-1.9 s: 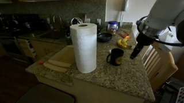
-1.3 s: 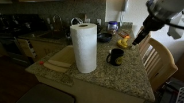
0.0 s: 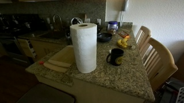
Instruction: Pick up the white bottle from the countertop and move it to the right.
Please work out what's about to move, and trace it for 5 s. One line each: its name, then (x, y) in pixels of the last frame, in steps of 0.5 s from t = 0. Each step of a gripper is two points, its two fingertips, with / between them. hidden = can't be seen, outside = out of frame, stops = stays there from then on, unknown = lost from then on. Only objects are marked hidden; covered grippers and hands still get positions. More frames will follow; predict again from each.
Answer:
gripper: outside outside (137, 3)/(129, 1) (139, 18)/(131, 18) (131, 18)/(125, 22) (113, 25)/(105, 28) (113, 23)/(104, 21) (112, 17)/(103, 14) (108, 14)/(97, 10) (105, 29)/(96, 28) (106, 31)/(96, 31)

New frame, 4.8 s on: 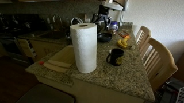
gripper: (105, 30)/(95, 29) (109, 35)/(100, 35) (106, 33)/(98, 34) (100, 47)/(92, 49) (99, 45)/(91, 47) (95, 43)/(86, 46) (96, 42)/(87, 43) (97, 40)/(88, 41) (96, 42)/(87, 43) (96, 42)/(87, 43) (94, 43)/(89, 44)

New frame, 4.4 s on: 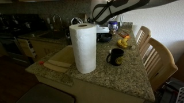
white bottle: hidden hidden hidden hidden (106, 18) (114, 21) (119, 24) (113, 28) (99, 30) (98, 30) (103, 29)
gripper: (96, 42)/(87, 43) (94, 43)/(89, 44) (94, 43)/(89, 43) (94, 27)/(88, 26) (109, 15)/(102, 14) (120, 15)/(113, 15) (122, 24)/(118, 22) (118, 24)/(113, 23) (99, 30)/(94, 28) (100, 29)/(95, 27) (105, 26)/(100, 24)

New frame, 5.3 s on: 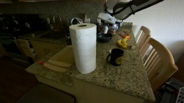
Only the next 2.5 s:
white bottle: (105, 29) (107, 29) (108, 29) (103, 34) stops
gripper: (108, 27)/(104, 25) (110, 28)/(105, 26) (110, 27)/(106, 25) (112, 27)/(106, 23) (113, 26)/(105, 23) (111, 28)/(103, 25)

